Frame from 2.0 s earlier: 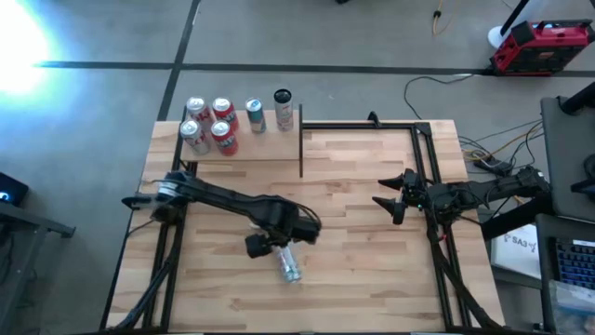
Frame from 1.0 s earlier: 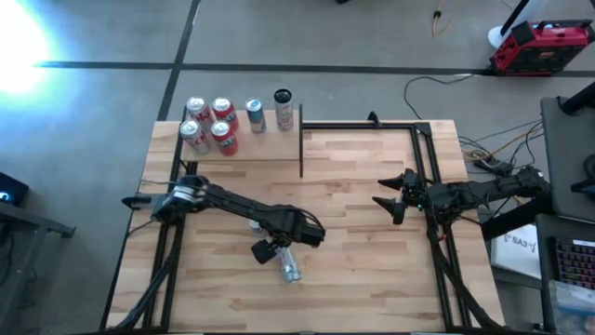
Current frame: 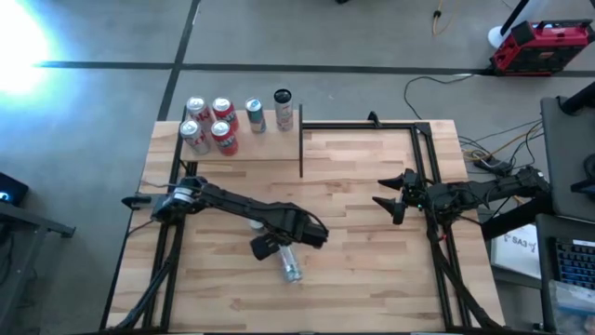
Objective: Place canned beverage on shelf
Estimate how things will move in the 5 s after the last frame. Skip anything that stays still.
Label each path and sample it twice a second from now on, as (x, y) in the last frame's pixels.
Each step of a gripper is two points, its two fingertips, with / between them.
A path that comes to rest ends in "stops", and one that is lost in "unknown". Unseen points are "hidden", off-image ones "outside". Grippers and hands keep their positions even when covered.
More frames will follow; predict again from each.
tall silver can with black lid: (289, 262) (289, 262) (289, 262) (289, 262) (289, 262) (290, 260) (292, 257) (301, 238) (312, 226) stops
robot's left gripper: (277, 243)/(287, 237) (284, 258)/(293, 252) (278, 264)/(292, 257) (277, 269)/(300, 259) (278, 272)/(300, 262) (281, 270)/(294, 263) (281, 261)/(295, 258) (292, 236)/(305, 239) (308, 226)/(322, 233) (315, 222)/(329, 228) (314, 221)/(328, 226)

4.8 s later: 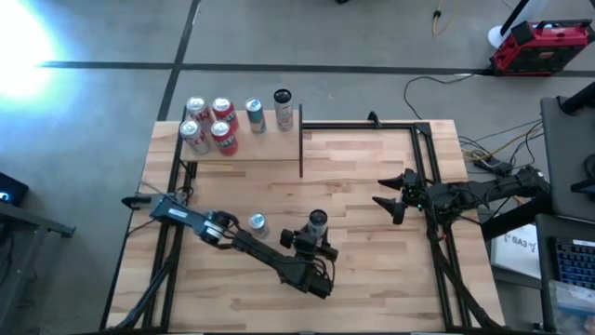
robot's left gripper: (314, 221)/(328, 227) (314, 220)/(327, 225) (312, 218)/(330, 226) (308, 225)/(331, 234) (301, 232)/(324, 241) (300, 228)/(323, 240) (310, 218)/(327, 238) (309, 212)/(325, 232) (313, 216)/(323, 228) (301, 213)/(316, 220) (294, 214)/(310, 217)

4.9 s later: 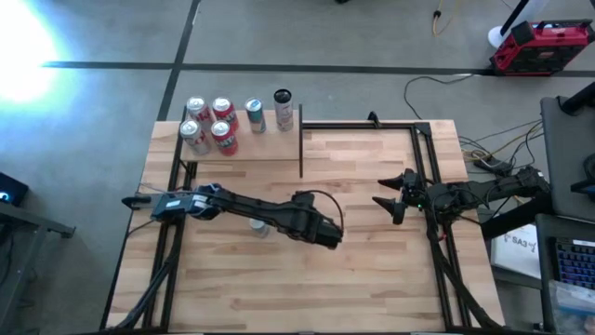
tall silver can with black lid: (308, 221) (305, 216) (302, 210) (298, 206) (291, 205) stops
robot's left gripper: (294, 214)/(310, 218) (294, 213)/(310, 214) (295, 208)/(311, 210) (285, 201)/(300, 203) (272, 201)/(288, 201) (280, 202)/(295, 197) (281, 203)/(297, 199) (279, 202)/(302, 200) (282, 194)/(307, 196) (277, 196)/(303, 198) (281, 194)/(301, 196)

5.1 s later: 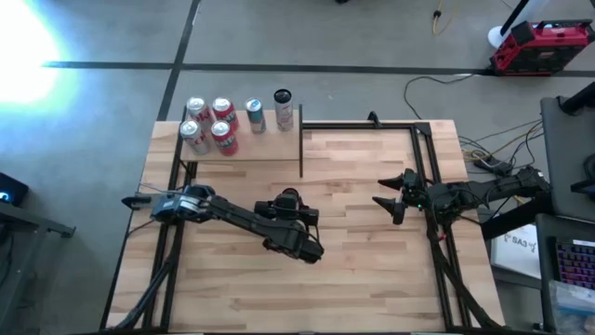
tall silver can with black lid: (290, 205) (291, 207) (296, 202) (290, 184) (284, 166) (281, 151) (284, 147) (282, 140) (283, 136) stops
robot's left gripper: (283, 194)/(299, 196) (285, 196)/(300, 199) (291, 191)/(306, 194) (282, 171)/(298, 175) (275, 150)/(291, 155) (271, 136)/(288, 138) (274, 132)/(291, 134) (272, 126)/(288, 127) (273, 123)/(289, 124) stops

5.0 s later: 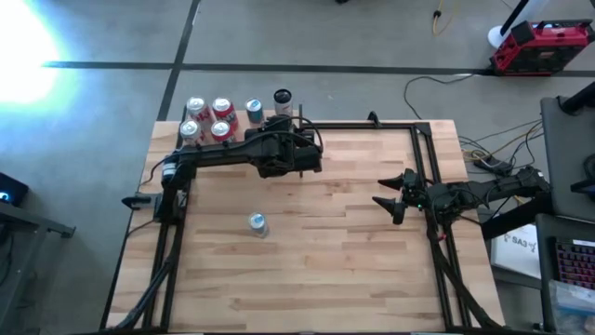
robot's left gripper: (272, 124)/(292, 124) (273, 128)/(296, 129) (271, 163)/(294, 166) (242, 212)/(263, 215) (243, 233)/(262, 225) (255, 229)/(270, 213) (254, 230)/(267, 213) (253, 229)/(268, 214) (250, 229)/(266, 216) (253, 228)/(266, 219) (252, 222)/(265, 215)

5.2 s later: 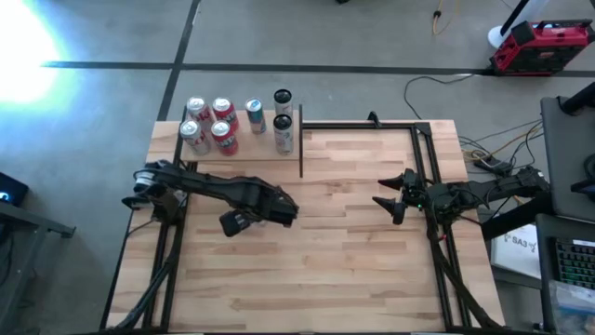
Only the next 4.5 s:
slim silver and blue can: (256, 214) (254, 194) (252, 175) (251, 186) (256, 194) (262, 195) stops
robot's left gripper: (250, 217)/(263, 209) (243, 197)/(257, 189) (240, 173)/(255, 166) (240, 182)/(255, 178) (250, 190)/(265, 187) (256, 195)/(270, 191) (255, 198)/(269, 194) (255, 196)/(271, 192) (251, 193)/(275, 190) (249, 200)/(274, 201)

